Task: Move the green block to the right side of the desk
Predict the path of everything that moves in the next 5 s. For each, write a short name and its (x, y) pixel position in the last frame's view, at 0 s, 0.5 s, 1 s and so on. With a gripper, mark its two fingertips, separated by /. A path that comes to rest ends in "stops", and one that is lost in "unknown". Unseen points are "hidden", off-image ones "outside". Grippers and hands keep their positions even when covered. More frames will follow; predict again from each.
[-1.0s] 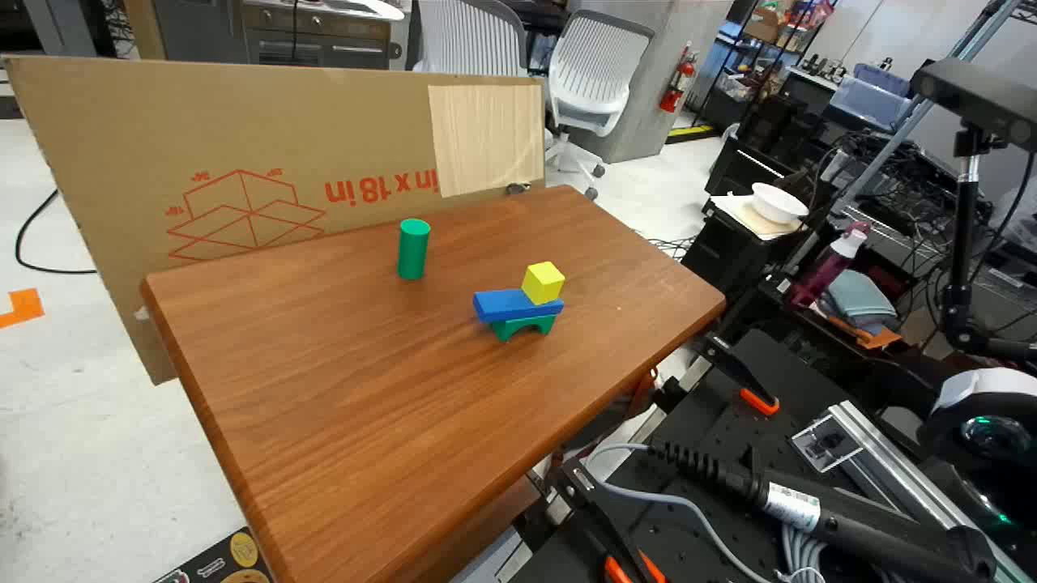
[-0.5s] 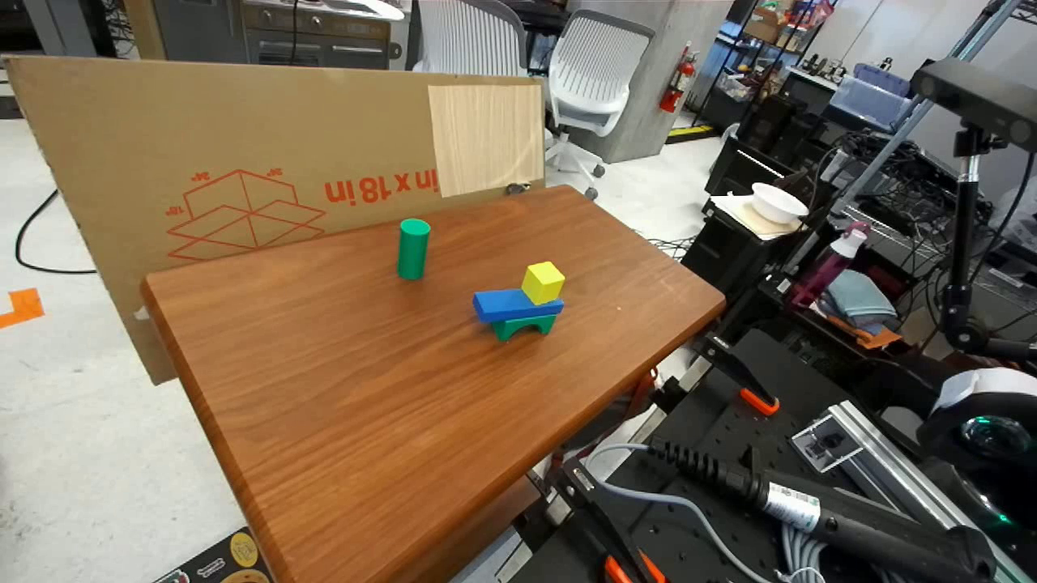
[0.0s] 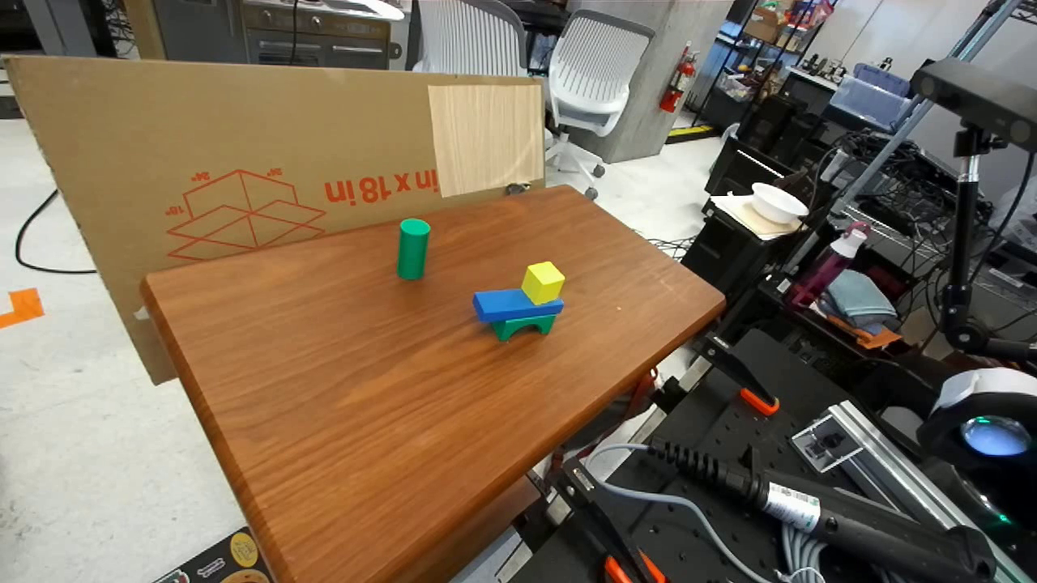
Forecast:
green cylinder block: (413, 249) (413, 249) (413, 249) (413, 249) (413, 249) (413, 249) (413, 249) (413, 249) (407, 245) (414, 210) (491, 162)
gripper: outside (672, 28)/(622, 13) (574, 113)/(530, 117) (517, 152)/(470, 163) (492, 192)/(449, 213) (472, 214)/(430, 241) (454, 220)/(412, 248) (444, 233)/(405, 263) (421, 254)/(405, 269) (422, 217)/(408, 229) (493, 160)/(479, 169)

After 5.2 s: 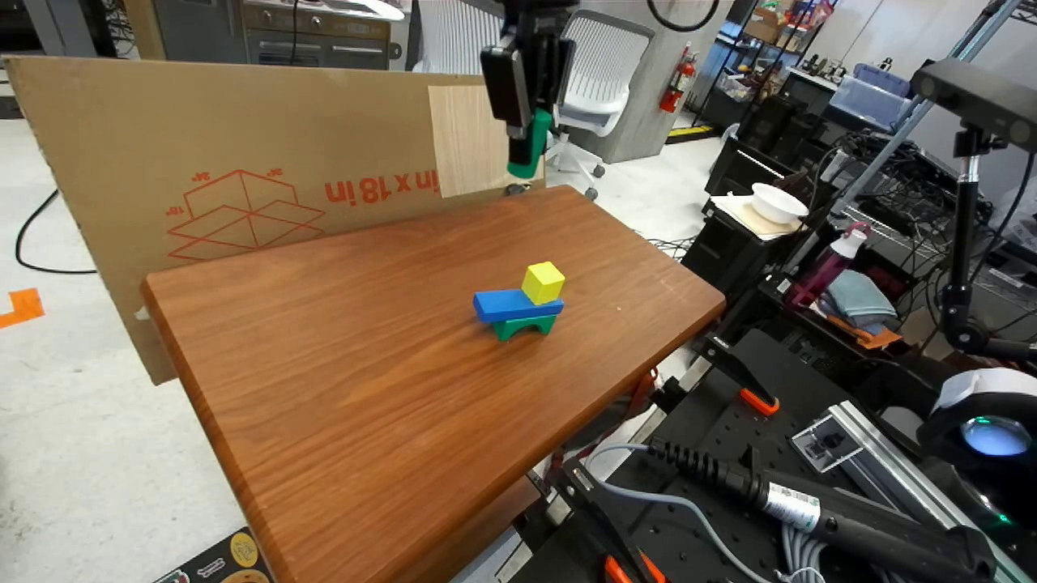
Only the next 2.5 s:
green cylinder block: (528, 144) (581, 168) (633, 192) (661, 214) (642, 236) (627, 253)
gripper: (536, 152)/(523, 161) (599, 176)/(588, 185) (657, 186)/(646, 194) (669, 236)/(657, 241) (643, 267)/(631, 273) (635, 256)/(617, 265)

